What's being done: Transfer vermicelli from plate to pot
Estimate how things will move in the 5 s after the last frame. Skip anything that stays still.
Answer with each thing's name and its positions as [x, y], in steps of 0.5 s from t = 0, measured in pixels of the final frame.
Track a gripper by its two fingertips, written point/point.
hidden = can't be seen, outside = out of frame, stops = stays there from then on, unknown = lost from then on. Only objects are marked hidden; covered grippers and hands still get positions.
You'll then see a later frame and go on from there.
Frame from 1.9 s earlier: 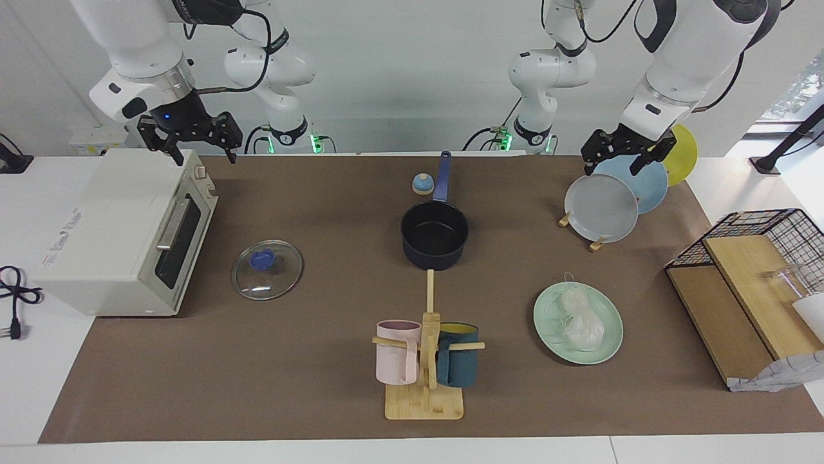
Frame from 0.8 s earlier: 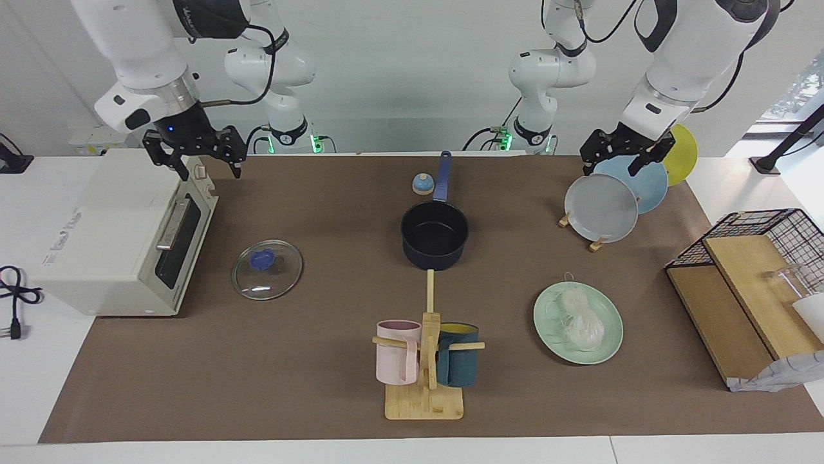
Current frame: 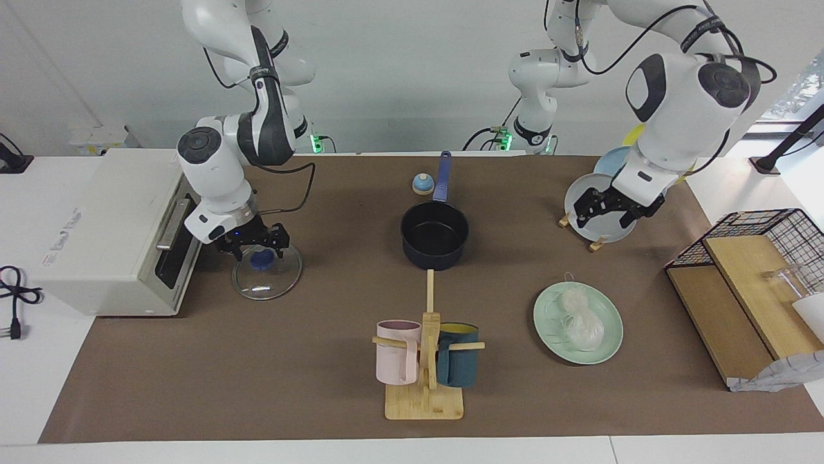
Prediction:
glass lid with blue knob: [268, 269] [268, 269] [268, 269] [268, 269] [268, 269] [265, 269] [263, 263] [271, 247] [283, 240] [301, 235] [318, 232]
white vermicelli bundle: [581, 320] [581, 320] [581, 320] [581, 320] [582, 322] [587, 311] [561, 231] [476, 201] [448, 219] [439, 233] [437, 238]
robot's left gripper: [584, 224]/[623, 223] [577, 288]/[614, 287] [570, 312]/[606, 311] [561, 319]/[598, 319] [574, 322]/[589, 322] [582, 309]/[591, 309] [558, 226]/[568, 225] [467, 195]/[476, 195] [434, 216]/[442, 215] [430, 239]/[438, 238] [446, 230]/[476, 228]
robot's right gripper: [241, 258]/[279, 256] [244, 259]/[281, 257] [242, 263]/[278, 261] [244, 263]/[280, 260] [250, 265]/[277, 261] [251, 265]/[275, 261] [247, 258]/[273, 254] [254, 242]/[282, 237] [268, 234]/[296, 228] [286, 230]/[314, 225] [305, 225]/[333, 221]

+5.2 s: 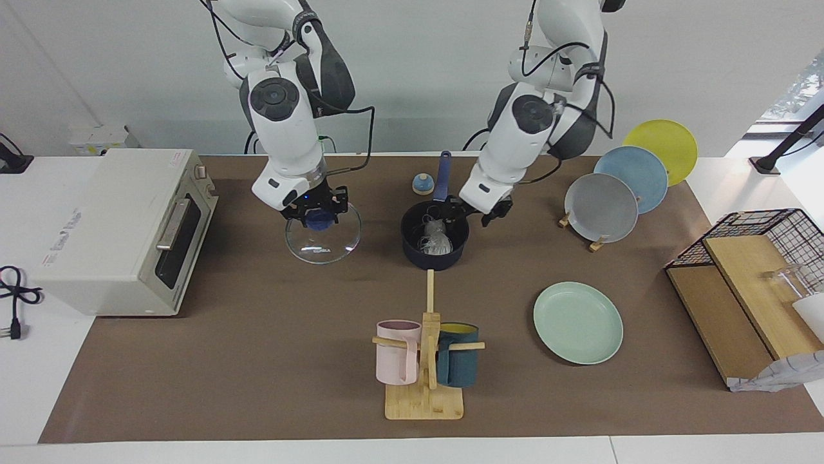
glass lid with blue knob: [323, 231] [418, 212] [435, 220] stops
robot's left gripper: [484, 221]/[520, 219] [572, 188]/[612, 186] [588, 177]/[630, 174] [582, 175]/[624, 172] stops
robot's right gripper: [322, 222]/[349, 219] [404, 204]/[430, 204] [423, 211]/[448, 211] [425, 215]/[449, 215] [423, 217]/[447, 218] [425, 218]/[450, 218] [421, 219]/[450, 219] [422, 221]/[447, 221] [422, 220]/[450, 220] [411, 223]/[447, 223] [323, 207]/[368, 208]

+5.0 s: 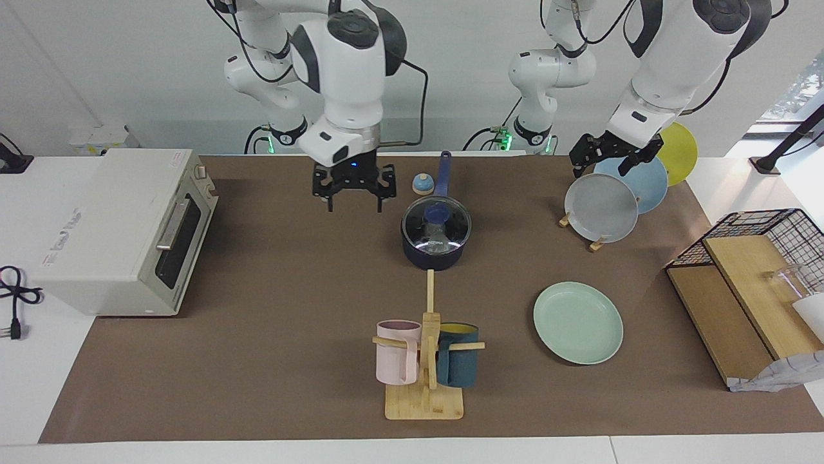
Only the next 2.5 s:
robot's right gripper: [315, 205]/[361, 206] [210, 156]/[260, 158] [184, 161]/[232, 162] [184, 160]/[232, 161] [170, 158]/[218, 160] [172, 157]/[219, 159]

